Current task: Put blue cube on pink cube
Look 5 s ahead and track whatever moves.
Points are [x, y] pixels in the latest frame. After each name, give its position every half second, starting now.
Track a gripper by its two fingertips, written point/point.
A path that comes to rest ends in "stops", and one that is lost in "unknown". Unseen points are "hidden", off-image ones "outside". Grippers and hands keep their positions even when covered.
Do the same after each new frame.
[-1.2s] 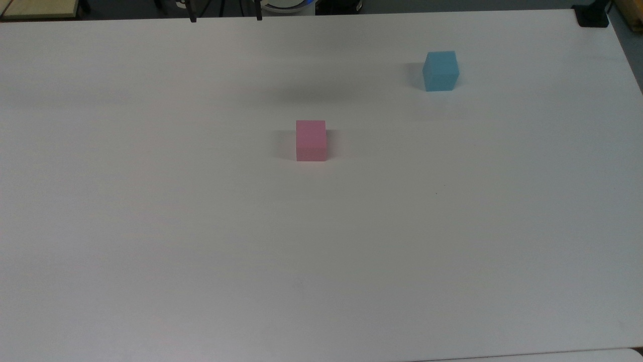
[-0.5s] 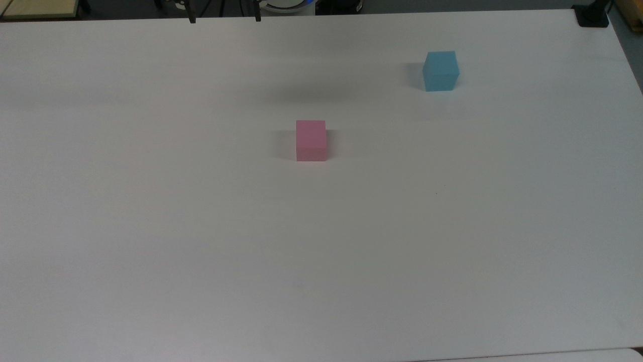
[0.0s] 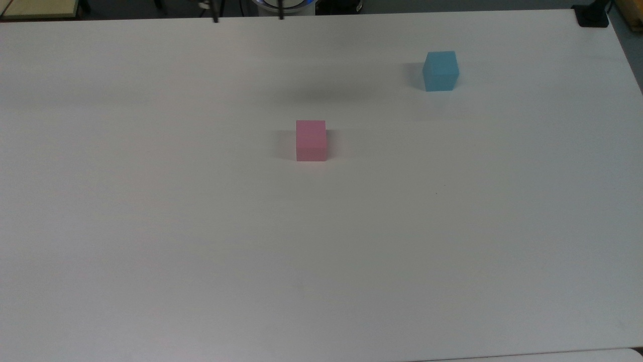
blue cube: [441, 71] [441, 71] [441, 71] [441, 71] [441, 71] [441, 71] [441, 71] [442, 72] [449, 63] [464, 31] [428, 36]
black robot gripper: [216, 22]/[281, 19] outside outside [434, 8]/[481, 5] [429, 34]/[474, 33] [421, 58]/[463, 58] [422, 65]/[461, 65] [426, 69]/[461, 67] [434, 61]/[466, 54] [446, 27]/[483, 18] [408, 33]/[448, 25]

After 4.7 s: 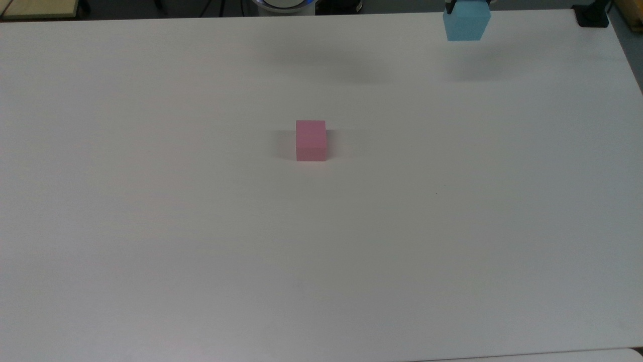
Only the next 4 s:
blue cube: [467, 18] [405, 46] [321, 70] [310, 96] [312, 119] [312, 124] stops
black robot gripper: [449, 13]/[487, 4] [386, 44]/[425, 36] [302, 67]/[341, 66] [293, 94]/[329, 95] [296, 116]/[330, 117] [296, 120]/[330, 121] [292, 122]/[330, 123] [285, 114]/[335, 116] [275, 75]/[331, 80]

